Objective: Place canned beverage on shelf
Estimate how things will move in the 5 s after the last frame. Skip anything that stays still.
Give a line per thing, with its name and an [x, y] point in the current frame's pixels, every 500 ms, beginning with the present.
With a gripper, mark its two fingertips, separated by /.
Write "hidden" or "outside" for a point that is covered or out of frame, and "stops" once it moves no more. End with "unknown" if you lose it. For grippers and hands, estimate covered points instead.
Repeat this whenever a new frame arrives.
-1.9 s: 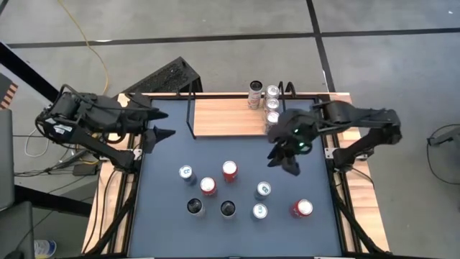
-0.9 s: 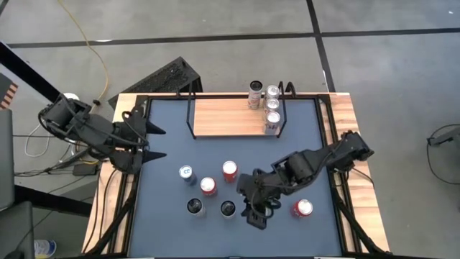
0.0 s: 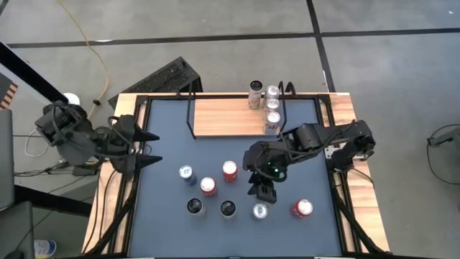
robot's left gripper: [161, 139]/[163, 158] [165, 152]/[167, 174] [165, 152]/[168, 174] [164, 149]/[166, 170] [162, 154]/[162, 175] [161, 152]/[161, 174] stops
robot's right gripper: [249, 194]/[250, 185] [257, 213]/[255, 199] [259, 220]/[258, 204] [246, 215]/[243, 200] [238, 211]/[234, 196] [230, 217]/[227, 202] [229, 214]/[227, 199] [233, 212]/[227, 197] [238, 204]/[229, 186] [232, 216]/[222, 196] [231, 220]/[221, 201]

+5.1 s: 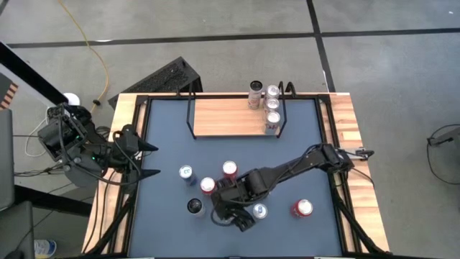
silver can with black lid: [228, 210] [228, 210] [228, 210] [228, 210] hidden hidden hidden hidden hidden [255, 101] [255, 104]
robot's left gripper: [159, 150]/[161, 171] [159, 150]/[161, 171] [159, 150]/[161, 171] [159, 150]/[161, 171] [159, 150]/[161, 171] [159, 150]/[161, 171] [159, 150]/[161, 171] [159, 149]/[161, 170] [159, 147]/[161, 168] [159, 144]/[162, 165] [159, 139]/[164, 160]
robot's right gripper: [231, 221]/[222, 202] [233, 221]/[224, 204] [230, 216]/[221, 199] [230, 218]/[221, 202] [230, 216]/[224, 204] [231, 209]/[228, 199] [239, 196]/[238, 184] [243, 166]/[245, 155] [244, 136]/[246, 126] [255, 108]/[258, 98] [255, 104]/[257, 95]

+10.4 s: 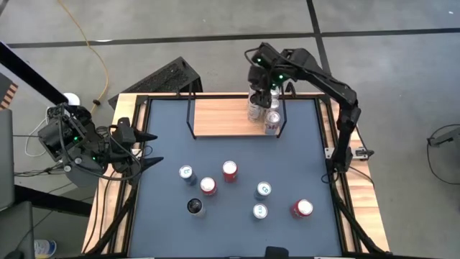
robot's left gripper: [159, 138]/[164, 159] [159, 138]/[164, 158] [159, 138]/[164, 158] [159, 138]/[164, 158] [161, 138]/[166, 158] [164, 133]/[171, 152] [169, 130]/[176, 149] [170, 135]/[174, 156] [165, 149]/[167, 173] [161, 157]/[161, 181] [160, 171]/[158, 194]
robot's right gripper: [253, 97]/[256, 85] [249, 99]/[249, 98] [252, 103]/[252, 103] [252, 102]/[252, 102] [282, 108]/[282, 108] [308, 128]/[308, 128] [273, 163]/[273, 163] [255, 185]/[255, 176] [260, 196]/[262, 183] [293, 198]/[296, 186] [255, 202]/[255, 189]

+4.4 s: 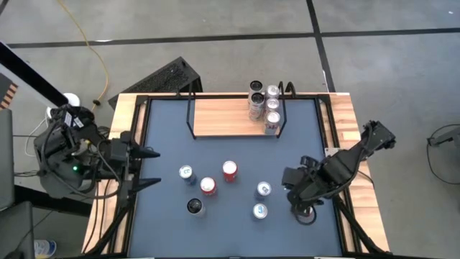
robot's left gripper: [162, 156]/[162, 180] [160, 166]/[159, 189] [162, 185]/[164, 207] [170, 181]/[176, 202] [175, 184]/[182, 204] [182, 177]/[191, 195] [187, 176]/[197, 193] [168, 183]/[169, 205] [179, 195]/[180, 215] [180, 201]/[181, 219] [190, 205]/[192, 223]
robot's right gripper: [293, 195]/[296, 182] [260, 202]/[260, 189] [256, 198]/[256, 185] [247, 197]/[248, 183] [225, 192]/[225, 178] [232, 201]/[231, 187] [235, 206]/[234, 192] [240, 208]/[239, 194] [243, 214]/[242, 200] [242, 213]/[243, 199] [237, 208]/[238, 195]

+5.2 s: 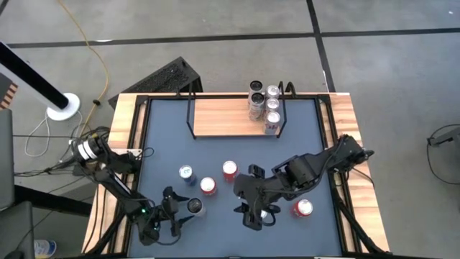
silver can with black lid: [196, 208] [197, 206] [198, 205] [200, 205] [201, 204] [205, 196] [213, 187] [220, 187] [229, 162] [232, 144] [232, 135]
robot's left gripper: [192, 200]/[195, 216] [195, 199]/[199, 215] [199, 198]/[203, 215] [205, 199]/[208, 214] [207, 200]/[209, 212] [212, 192]/[213, 205] [220, 183]/[220, 196] [227, 185]/[226, 198] [232, 156]/[234, 169] [234, 139]/[235, 152] [232, 129]/[234, 141]
robot's right gripper: [235, 209]/[238, 196] [234, 209]/[236, 195] [231, 209]/[233, 196] [231, 209]/[234, 195] [233, 203]/[234, 189] [234, 200]/[231, 184] [232, 194]/[229, 174] [238, 195]/[235, 173] [249, 173]/[247, 151] [242, 145]/[242, 125] [240, 142]/[240, 123]

